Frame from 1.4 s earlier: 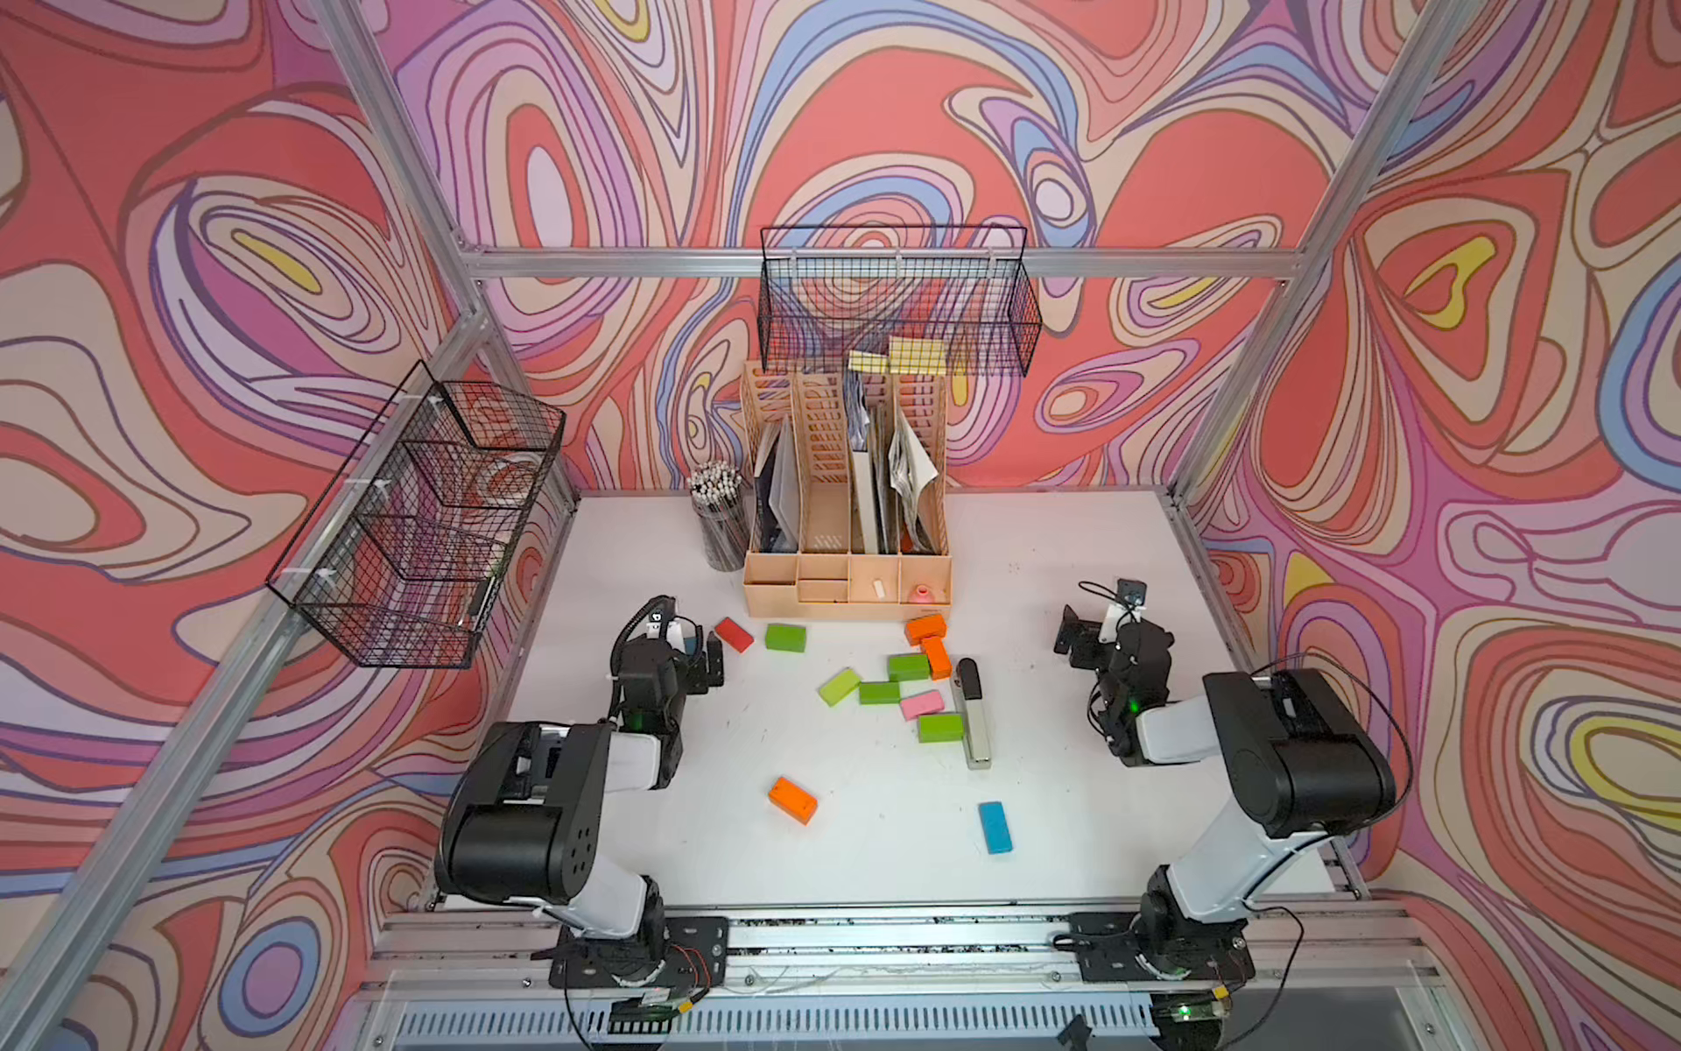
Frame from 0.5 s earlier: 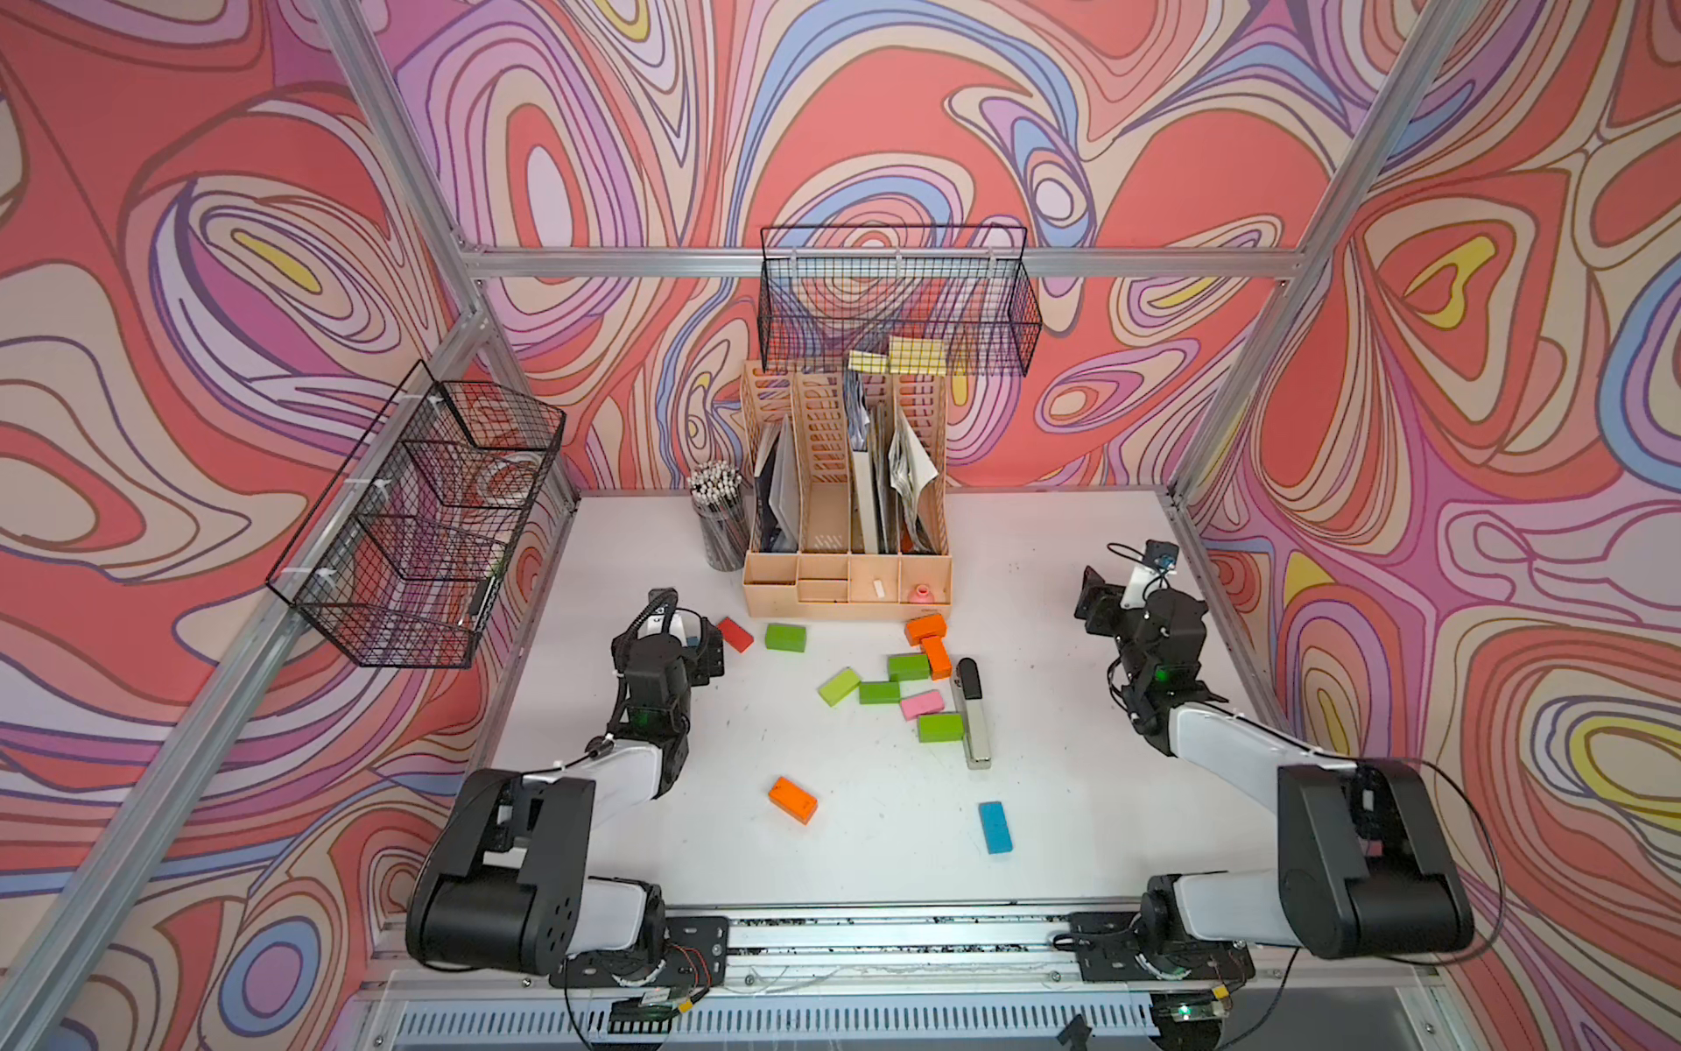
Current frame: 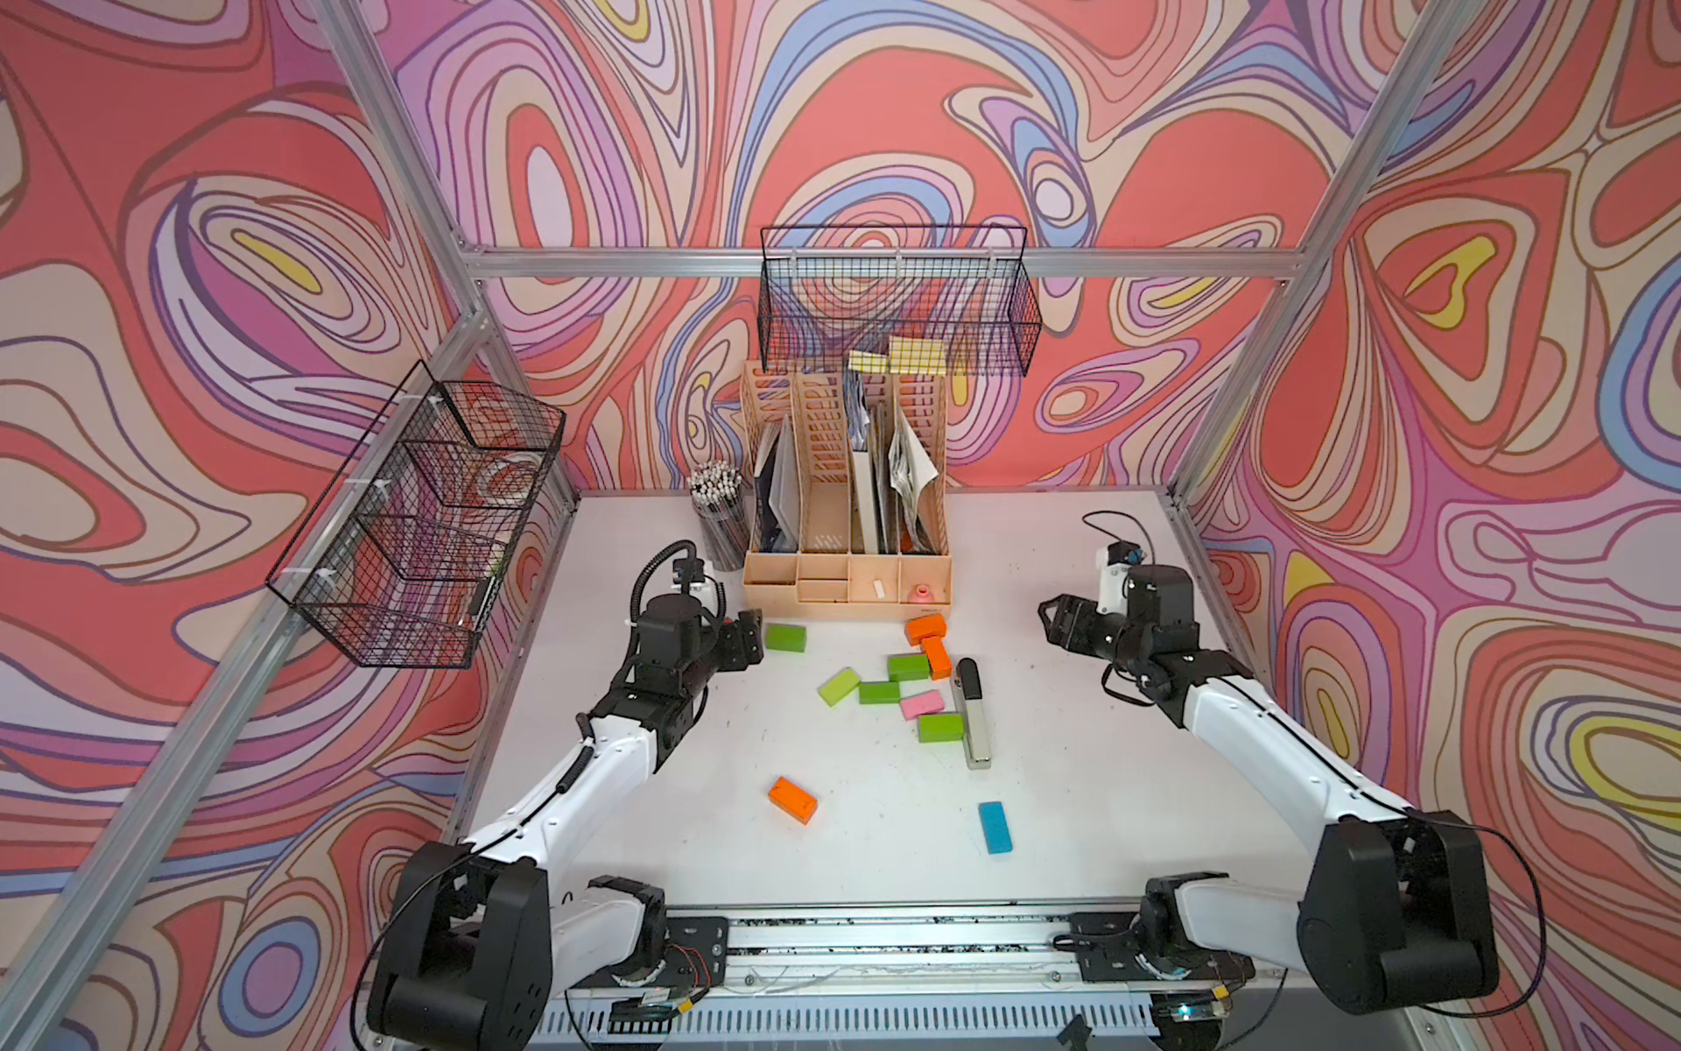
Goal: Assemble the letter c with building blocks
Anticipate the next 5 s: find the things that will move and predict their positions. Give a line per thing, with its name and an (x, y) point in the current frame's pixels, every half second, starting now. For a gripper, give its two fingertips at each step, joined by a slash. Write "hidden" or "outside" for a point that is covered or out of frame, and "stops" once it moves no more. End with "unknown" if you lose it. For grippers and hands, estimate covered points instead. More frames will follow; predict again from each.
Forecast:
green block: (940, 725) (940, 725) (940, 725) (940, 725) (940, 725) (940, 725) (938, 729) (954, 706) (975, 675) hidden (1024, 683)
robot's left gripper: (709, 615)/(759, 612) (741, 686)/(783, 682) (740, 716)/(782, 712) (738, 718)/(778, 713) (728, 719)/(769, 714) (729, 717)/(769, 712) (730, 718)/(770, 714) (732, 720)/(772, 715) (755, 706)/(792, 703) (803, 679)/(840, 680) (813, 673)/(850, 676)
robot's right gripper: (1040, 608)/(1079, 618) (996, 661)/(1034, 664) (971, 689)/(1007, 685) (936, 699)/(962, 682) (923, 730)/(937, 698) (934, 758)/(940, 719) (934, 754)/(937, 721) (928, 745)/(931, 725) (942, 668)/(958, 658) (1003, 659)/(1023, 658) (1023, 682)/(1042, 681)

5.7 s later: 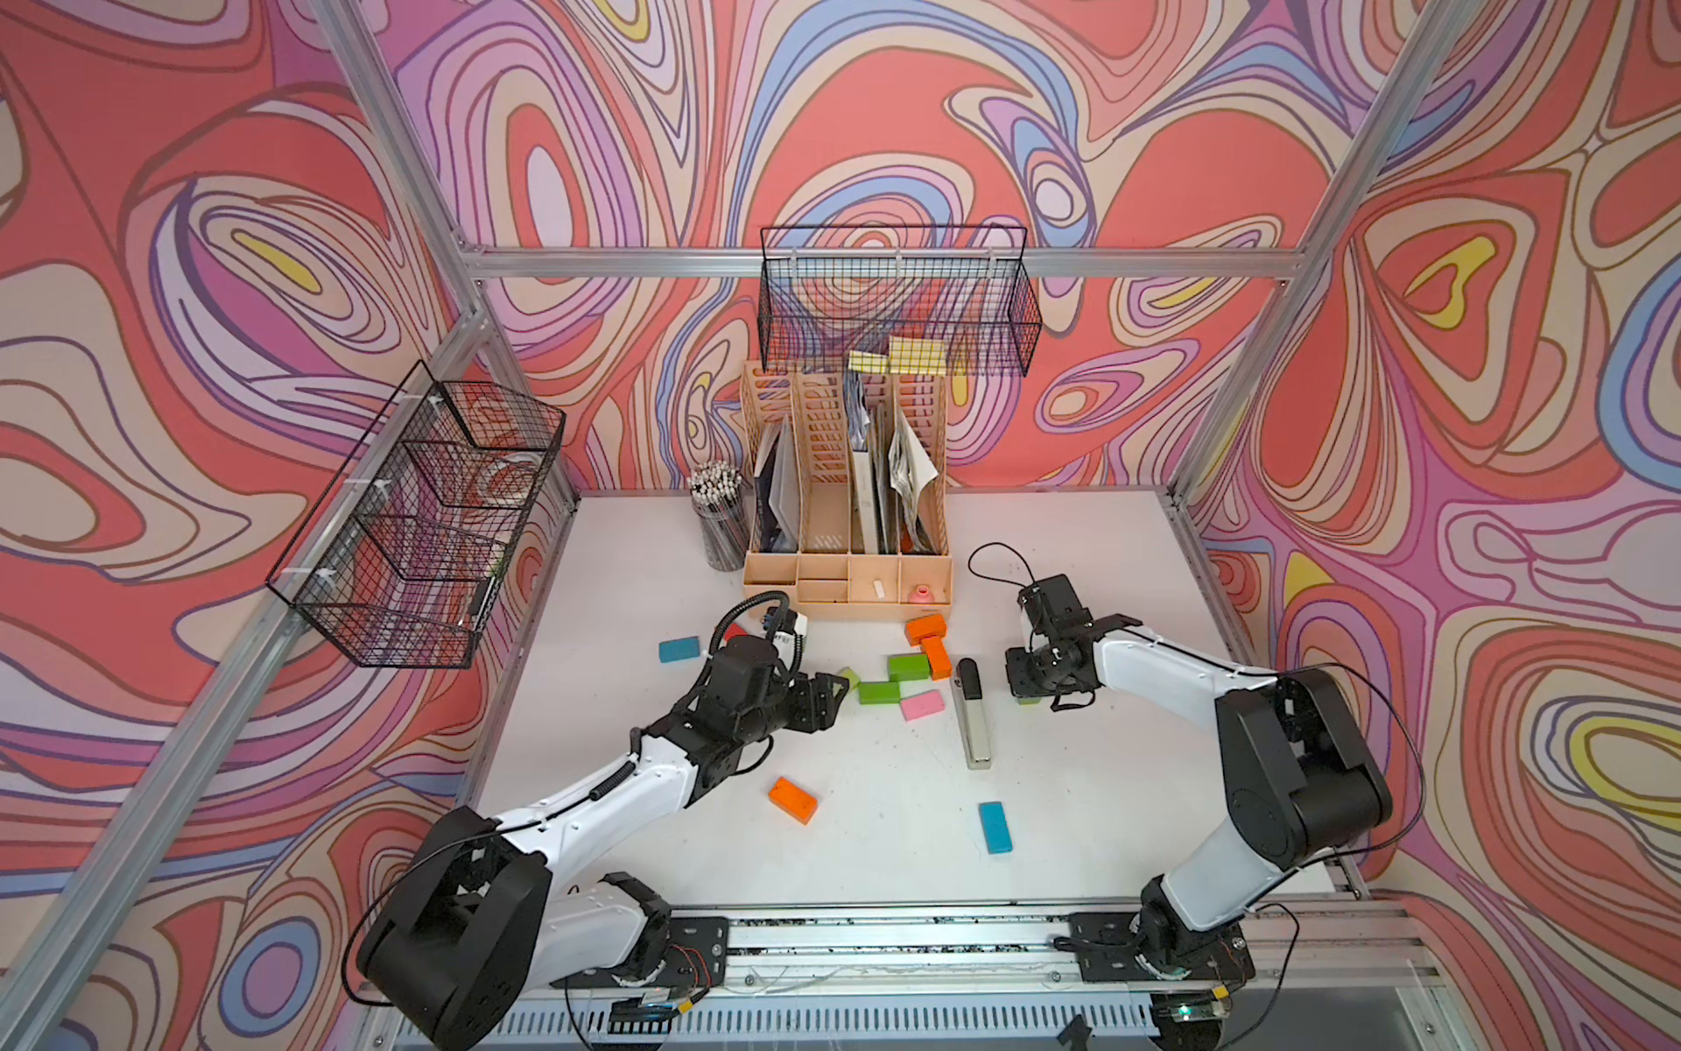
robot's right gripper: (1015, 681)/(1034, 679) (1012, 681)/(1035, 680) (1014, 661)/(1052, 660) (946, 643)/(997, 641) (890, 653)/(942, 657) (882, 662)/(933, 667) (878, 664)/(932, 670) (882, 662)/(931, 667) (889, 667)/(928, 668) (893, 642)/(933, 642) (991, 609)/(1032, 614)

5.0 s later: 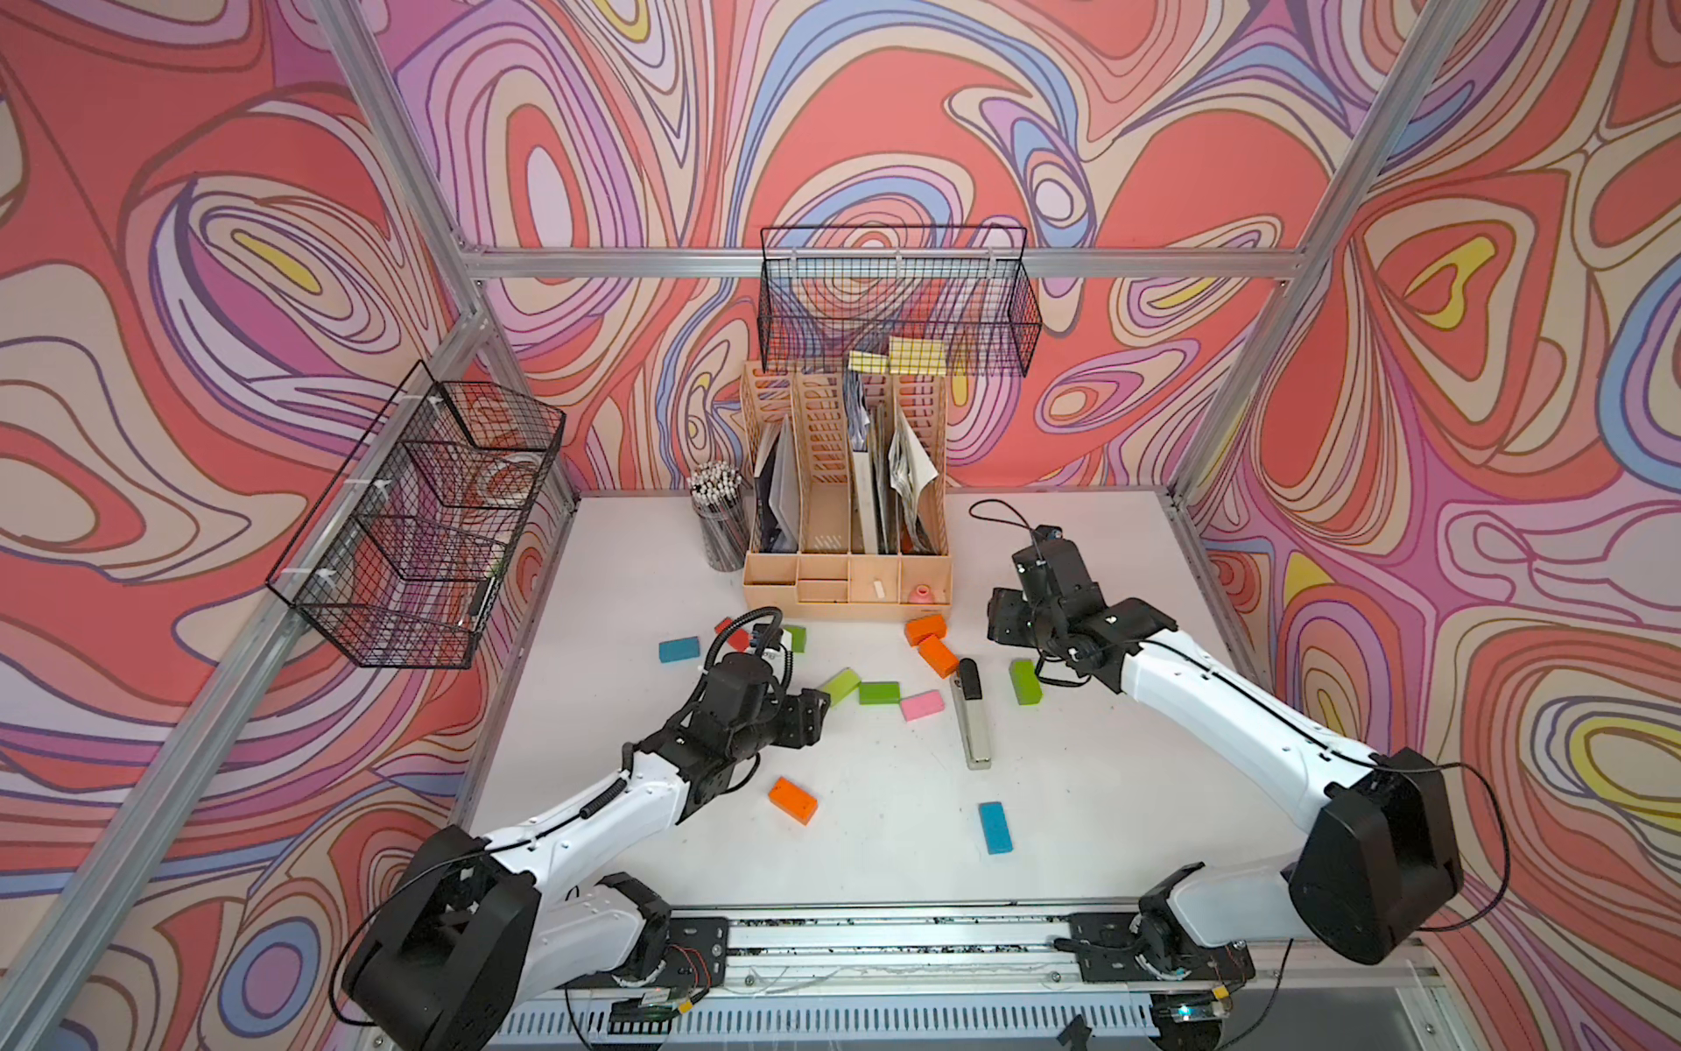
robot's right gripper: (991, 609)/(1032, 614) (1008, 622)/(1048, 622) (1011, 634)/(1049, 634) (1011, 637)/(1048, 636) (1009, 643)/(1046, 641) (1009, 647)/(1046, 646) stops

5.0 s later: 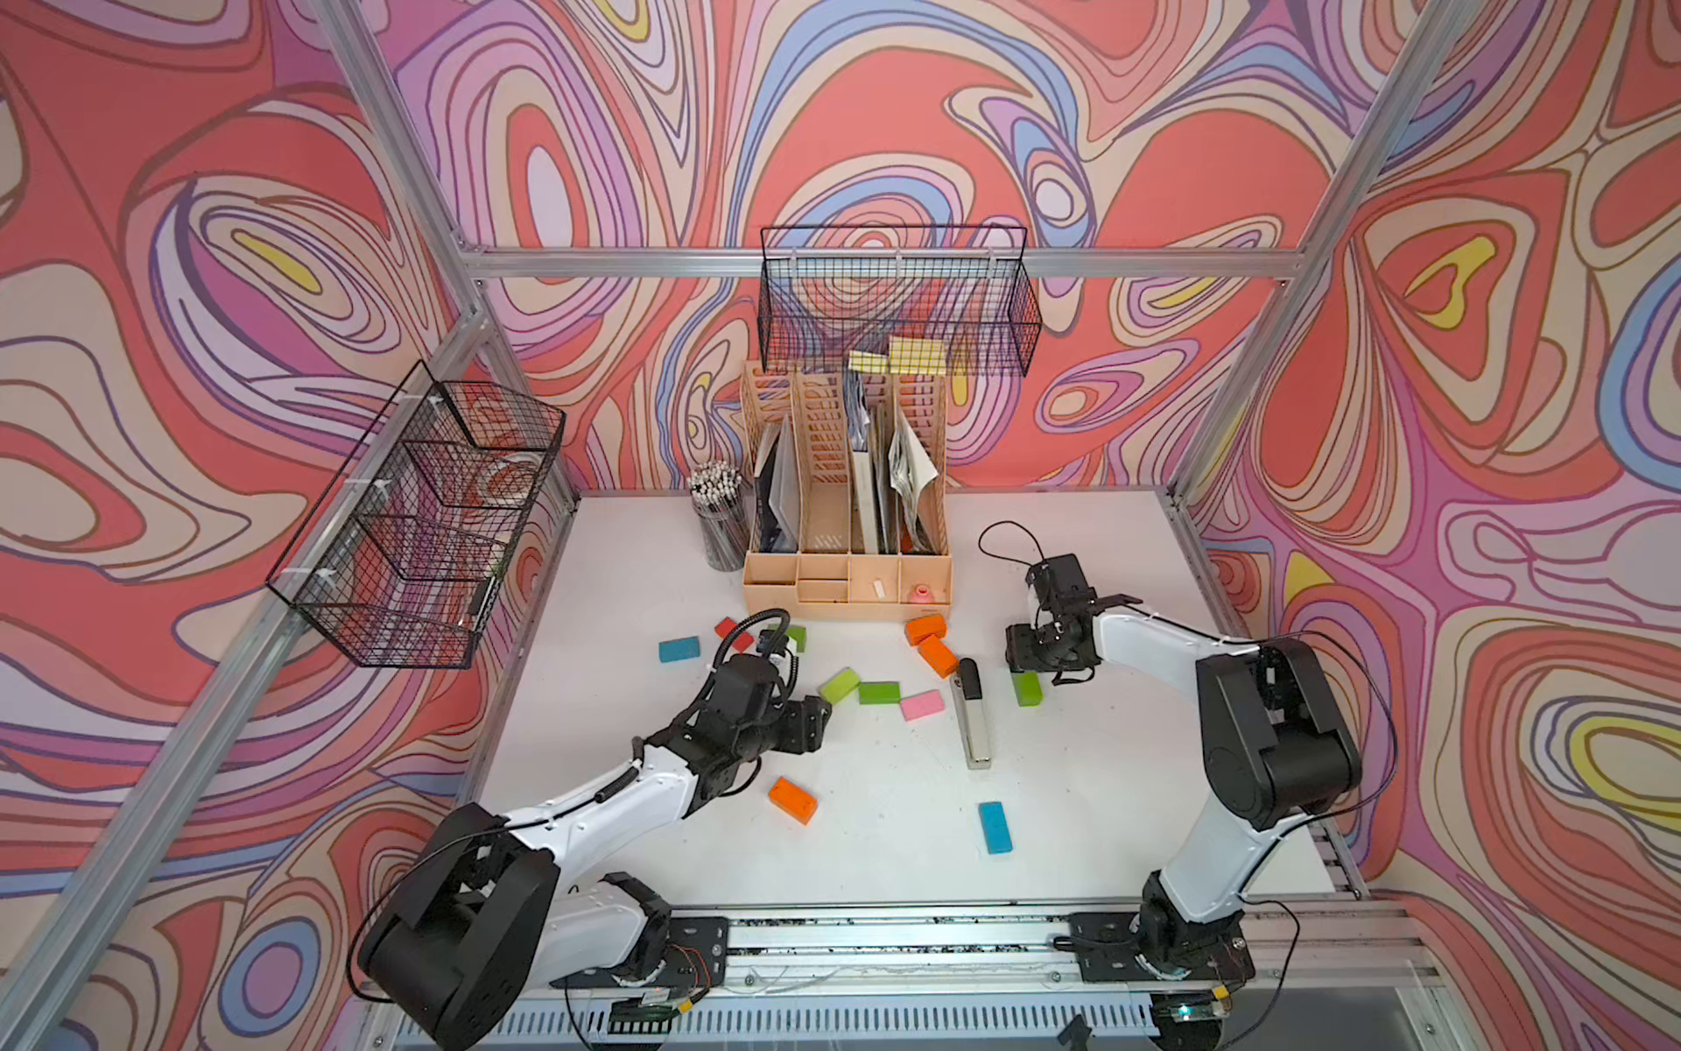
robot's left gripper: (790, 702)/(830, 707) (790, 703)/(830, 708) (790, 703)/(830, 708) (790, 703)/(830, 708) (788, 697)/(829, 703) (774, 691)/(822, 694) (750, 746)/(802, 737) (755, 797)/(809, 776) (766, 806)/(814, 783) (783, 804)/(819, 785) (798, 800)/(823, 787)
robot's right gripper: (1010, 657)/(1047, 656) (1012, 658)/(1049, 657) (1011, 659)/(1050, 659) (1005, 659)/(1055, 658) (1020, 648)/(1064, 653) (968, 666)/(1010, 664) (952, 672)/(1004, 665) (954, 680)/(1006, 671) stops

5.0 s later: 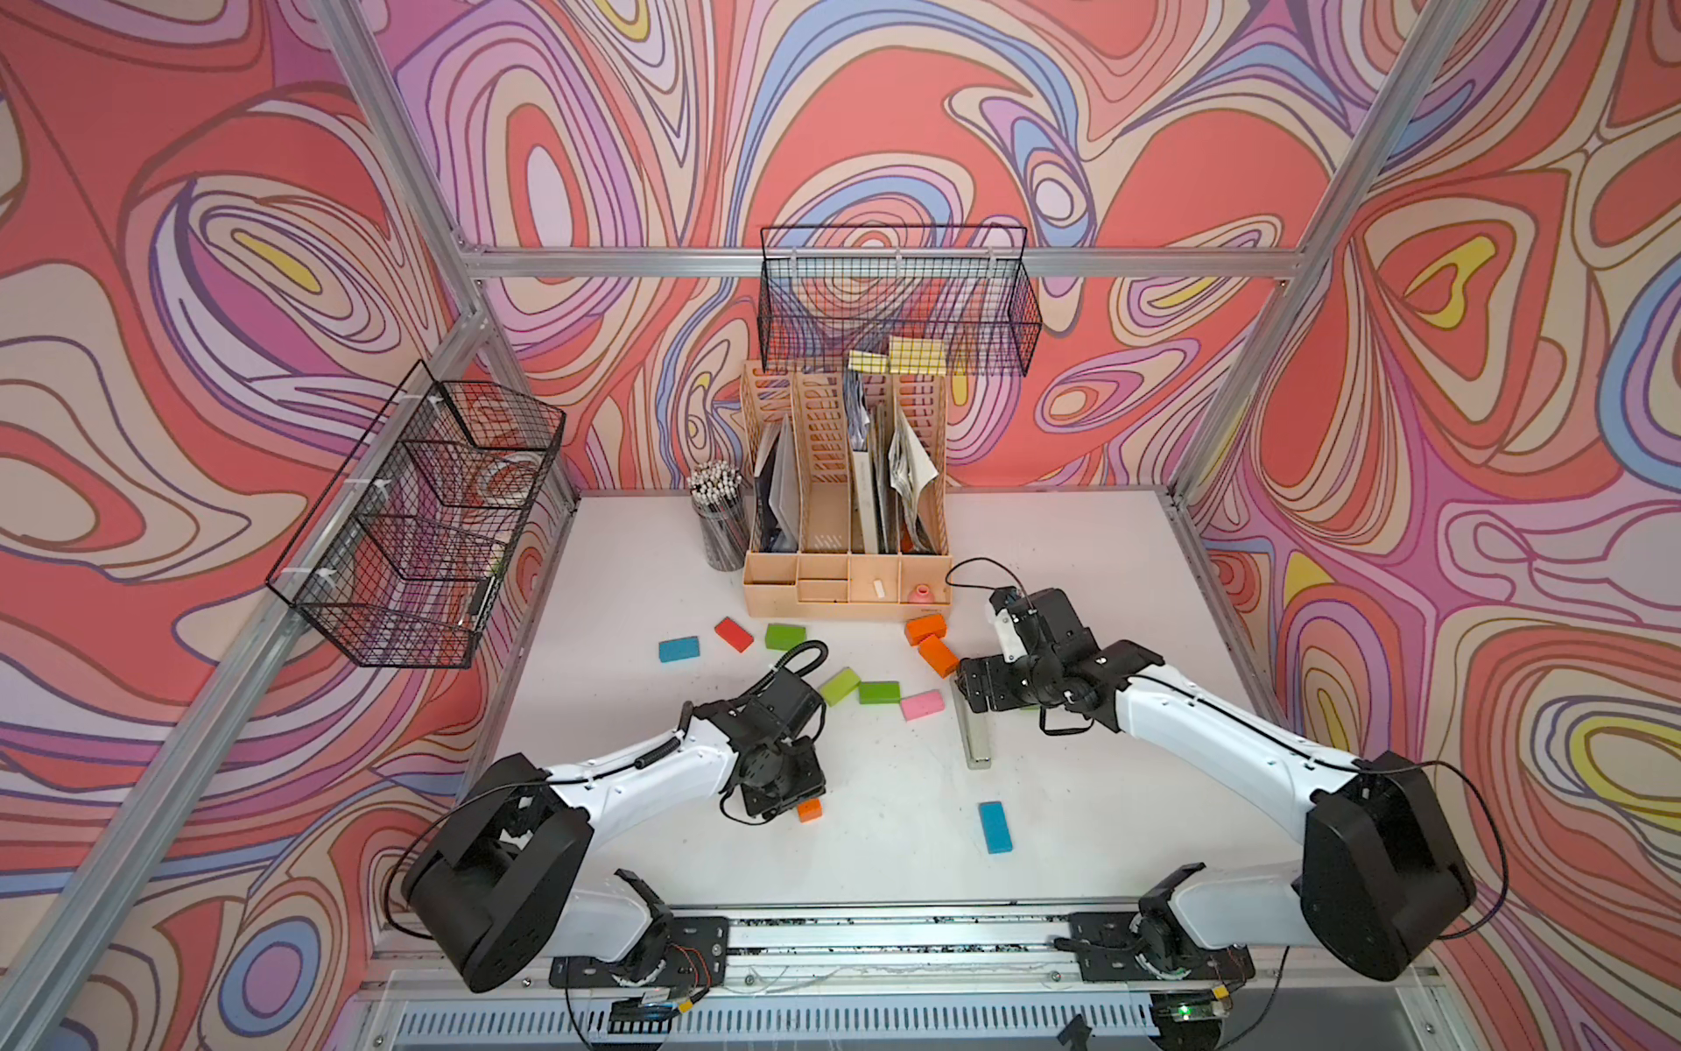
orange block: (804, 799) (809, 794) (859, 718) (909, 658) (933, 652) (937, 654) (940, 658) (970, 683) (1011, 714) hidden hidden
robot's left gripper: (798, 800)/(823, 787) (808, 793)/(826, 784) (852, 710)/(867, 703) (909, 662)/(919, 653) (931, 657)/(940, 648) (938, 659)/(947, 650) (933, 665)/(948, 651) (904, 648)/(926, 634) (858, 682)/(889, 679) (840, 703)/(873, 708) (831, 706)/(864, 714)
robot's right gripper: (960, 684)/(1012, 675) (959, 684)/(1010, 675) (943, 694)/(972, 684) (933, 689)/(957, 678) (932, 680)/(954, 671) (933, 673)/(949, 667) (938, 674)/(951, 670) (962, 693)/(977, 692) (1012, 726)/(1031, 729) (1026, 747)/(1048, 750) (1028, 756)/(1052, 759)

